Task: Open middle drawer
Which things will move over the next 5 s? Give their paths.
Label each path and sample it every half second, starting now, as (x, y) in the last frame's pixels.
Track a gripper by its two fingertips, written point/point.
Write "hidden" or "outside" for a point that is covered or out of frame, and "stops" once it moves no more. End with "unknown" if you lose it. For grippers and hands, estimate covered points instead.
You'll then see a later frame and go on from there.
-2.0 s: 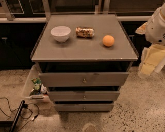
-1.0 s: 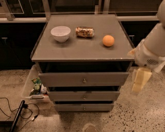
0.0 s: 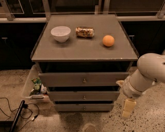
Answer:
robot gripper: (116, 82)/(124, 119) (112, 87)/(119, 120) (109, 90)/(113, 120) (107, 92)/(111, 121) (105, 92)/(109, 119) (102, 91)/(105, 117) (99, 89)/(102, 114) (100, 87)/(102, 112) (101, 86)/(102, 110) (99, 88)/(100, 104) (99, 90)/(99, 100)

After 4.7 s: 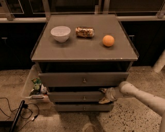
gray middle drawer: (84, 94) (84, 95) (84, 95) (84, 95) (84, 96) (84, 98) (84, 99) (84, 99) (84, 99) (84, 99) (83, 101)
robot gripper: (99, 89)/(99, 103) (99, 90)/(98, 99) (99, 90)/(98, 98) (98, 90)/(98, 98) (98, 92)/(98, 102) (99, 96)/(99, 105) (100, 98)/(100, 106) (100, 98)/(100, 106) (100, 98)/(100, 106) (103, 97)/(105, 115) (104, 101)/(105, 115)

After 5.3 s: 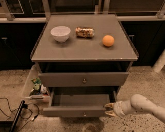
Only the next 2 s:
robot gripper: (104, 106)/(105, 112) (105, 111)/(105, 117) (104, 111)/(105, 116) (105, 108)/(106, 119) (106, 99)/(110, 127)

